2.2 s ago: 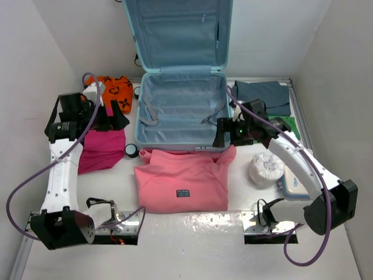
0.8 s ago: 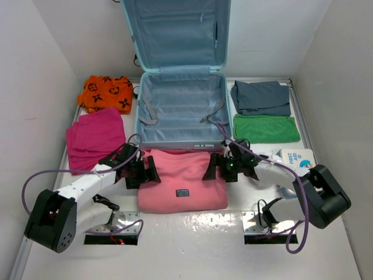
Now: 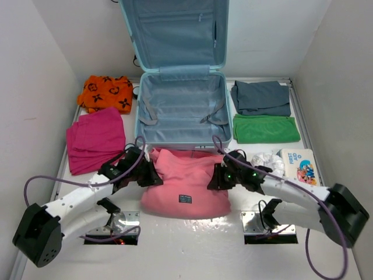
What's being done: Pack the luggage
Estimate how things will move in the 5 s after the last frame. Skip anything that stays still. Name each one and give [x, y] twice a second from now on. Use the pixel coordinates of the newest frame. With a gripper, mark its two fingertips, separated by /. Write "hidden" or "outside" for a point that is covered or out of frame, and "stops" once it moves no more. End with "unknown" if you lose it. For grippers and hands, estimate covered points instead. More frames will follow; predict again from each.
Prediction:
pink folded sweatshirt: [186, 184] [189, 161] [188, 108] [186, 102] [185, 109] [183, 117] stops
robot's left gripper: [161, 181]/[162, 181] [168, 164]/[170, 165] [162, 107]/[164, 108] [159, 102]/[160, 102] [153, 117]/[155, 117] [149, 125]/[157, 125] [140, 104]/[156, 106] [157, 96]/[163, 97] [152, 119]/[156, 119] [163, 92]/[179, 99] [228, 142]/[237, 156]
robot's right gripper: [209, 187]/[212, 187] [204, 172]/[207, 170] [205, 111]/[209, 109] [210, 105]/[213, 105] [204, 122]/[207, 122] [206, 124]/[209, 123] [205, 120]/[220, 113] [204, 106]/[206, 104] [206, 124]/[211, 121] [226, 108]/[240, 101] [278, 141]/[298, 145]

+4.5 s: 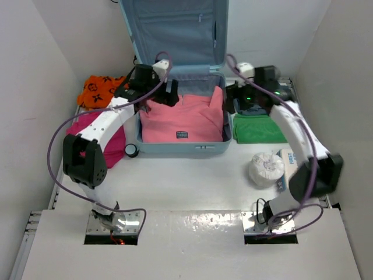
white drawstring bag: [266, 169] [266, 169] [266, 169] [263, 157] [256, 135] [244, 114] [219, 97] [208, 87] [208, 87] [203, 87] [203, 87]
robot's left gripper: [163, 92]/[179, 99] [228, 142]/[237, 156] [249, 148]/[257, 161] [256, 154]/[264, 166] [263, 158]/[263, 158] [227, 80]/[227, 80] [198, 84]/[198, 84] [200, 81]/[200, 81] [189, 77]/[204, 80] [133, 49]/[153, 49] [95, 125]/[114, 119]
robot's right gripper: [226, 107]/[240, 101] [279, 141]/[298, 145] [286, 149]/[305, 156] [286, 149]/[306, 156] [287, 149]/[301, 154] [280, 142]/[291, 146] [271, 135]/[281, 138] [272, 135]/[283, 139] [271, 135]/[284, 139] [257, 133]/[270, 133] [239, 133]/[251, 131]

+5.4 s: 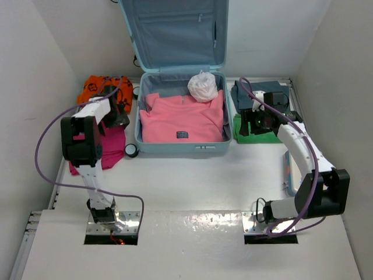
magenta folded garment: [96, 141] [94, 144] [93, 134] [139, 113] [153, 117] [170, 121] [180, 120] [192, 119] stops
robot's left gripper: [106, 134]/[123, 128] [112, 132]/[113, 131] [103, 115]/[104, 115] [153, 108]/[153, 108] [181, 112]/[181, 112] [192, 120]/[192, 119] [208, 113]/[208, 113] [210, 119]/[218, 111] [199, 103]/[215, 101] [103, 65]/[120, 58] [115, 88]/[131, 82]
robot's right gripper: [241, 132]/[254, 130] [245, 131]/[258, 129] [244, 130]/[257, 128] [245, 130]/[258, 128] [244, 130]/[256, 129] [239, 122]/[248, 125] [234, 122]/[242, 125] [234, 121]/[242, 124] [236, 104]/[252, 105] [248, 124]/[264, 125] [244, 123]/[260, 123]

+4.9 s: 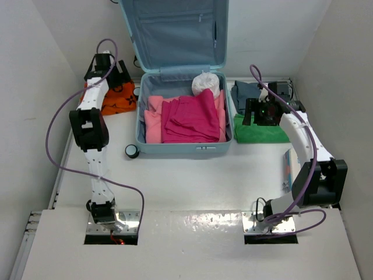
orange patterned towel: [108, 95] [108, 95] [90, 107] [89, 107] [85, 108] [111, 104] [141, 92] [162, 85] [170, 86] stops
robot's left gripper: [113, 86]/[128, 80] [116, 95]/[132, 88] [91, 112]/[106, 104] [95, 110]/[112, 104] [97, 114]/[111, 110] [113, 98]/[114, 98] [161, 90]/[161, 90] [184, 89]/[184, 89] [195, 93]/[195, 93] [186, 95]/[198, 88] [160, 80]/[171, 79]
robot's right gripper: [244, 123]/[260, 123] [244, 122]/[260, 123] [244, 123]/[259, 123] [242, 123]/[257, 123] [240, 122]/[255, 122] [240, 121]/[254, 121] [239, 122]/[252, 122] [238, 122]/[251, 122] [240, 122]/[253, 122] [239, 121]/[252, 122] [240, 117]/[253, 116]

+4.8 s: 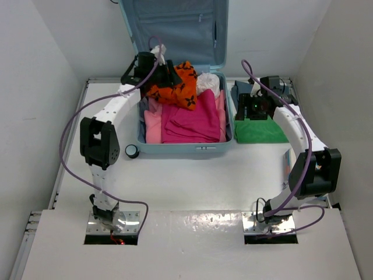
green folded towel: [266, 129] [266, 129] [266, 129] [266, 129] [266, 128] [249, 124] [217, 121] [191, 125] [177, 127] stops
robot's left gripper: [173, 81]/[180, 80] [152, 88]/[167, 88] [123, 78]/[140, 74] [116, 73]/[132, 68] [117, 78]/[133, 72] [109, 83]/[124, 77] [101, 90]/[116, 83] [92, 102]/[106, 92] [89, 109]/[102, 98] [98, 93]/[113, 85] [106, 87]/[123, 81]
robot's right gripper: [237, 118]/[250, 118] [249, 122]/[266, 121] [238, 134]/[251, 136] [240, 132]/[246, 133] [244, 129]/[249, 130] [244, 121]/[244, 121] [203, 116]/[203, 116] [161, 119]/[161, 119] [149, 129]/[154, 129] [182, 89]/[190, 90] [237, 95]/[247, 99]

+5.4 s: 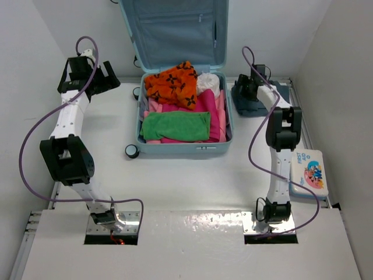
grey-blue folded garment: [261, 99] [261, 100] [265, 108] [245, 117] [213, 121] [194, 123] [181, 124] [177, 124] stops
robot's left gripper: [101, 88]/[118, 82] [98, 89]/[115, 84] [97, 90]/[115, 84] [99, 90]/[116, 84] [100, 97]/[117, 91] [96, 109]/[112, 102] [95, 109]/[111, 102] [98, 109]/[113, 101] [102, 106]/[118, 99] [105, 104]/[120, 98] [107, 103]/[124, 99]
robot's right gripper: [236, 94]/[249, 98] [237, 105]/[250, 105] [259, 114]/[259, 114] [228, 113]/[228, 113] [192, 113]/[192, 113] [167, 124]/[167, 124] [157, 132]/[157, 132] [154, 135]/[159, 130] [171, 121]/[178, 115] [195, 142]/[195, 142] [195, 148]/[195, 148]

